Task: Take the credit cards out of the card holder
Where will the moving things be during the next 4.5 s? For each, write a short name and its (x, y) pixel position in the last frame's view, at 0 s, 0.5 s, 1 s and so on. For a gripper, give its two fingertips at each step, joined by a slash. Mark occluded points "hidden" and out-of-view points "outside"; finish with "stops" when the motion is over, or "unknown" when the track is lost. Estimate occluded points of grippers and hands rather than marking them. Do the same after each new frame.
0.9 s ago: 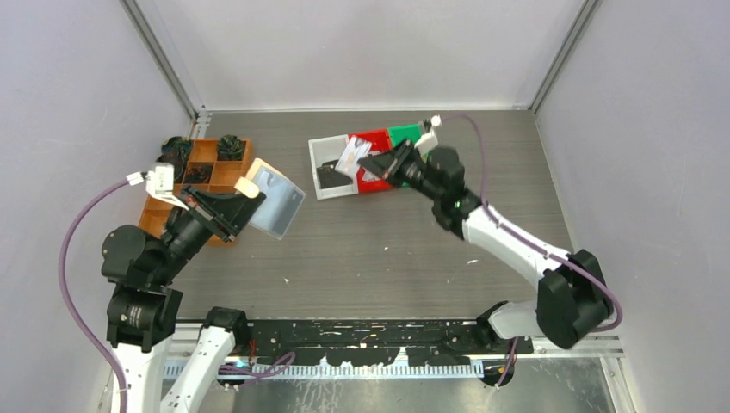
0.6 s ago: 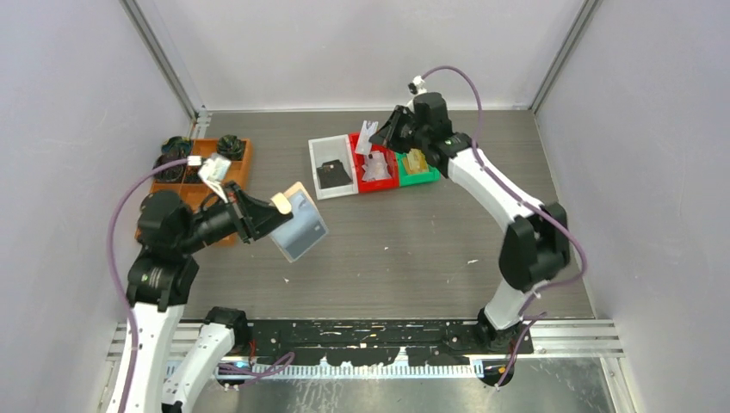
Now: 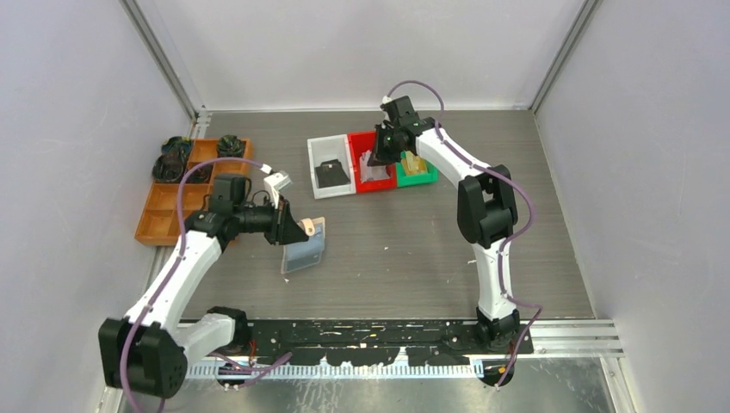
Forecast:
tan and blue card holder: (303, 245) (298, 248) (289, 240) (287, 258) (287, 278) (291, 286) hidden (295, 233) stops
robot's left gripper: (306, 235)/(308, 236) (303, 232)/(304, 234) (295, 220)/(296, 222) (289, 246)/(290, 256) (287, 270)/(285, 282) (285, 289)/(282, 300) (292, 231)/(292, 265) (247, 199)/(272, 219) (249, 209)/(276, 214) (245, 200)/(275, 202)
robot's right gripper: (370, 165)/(370, 165) (371, 165)/(372, 165) (365, 158)/(382, 160) (357, 149)/(379, 153) (365, 167)/(387, 171) (369, 180)/(391, 186) (390, 174)/(418, 182) (474, 181)/(506, 197) (494, 198)/(522, 215) (477, 199)/(507, 211)

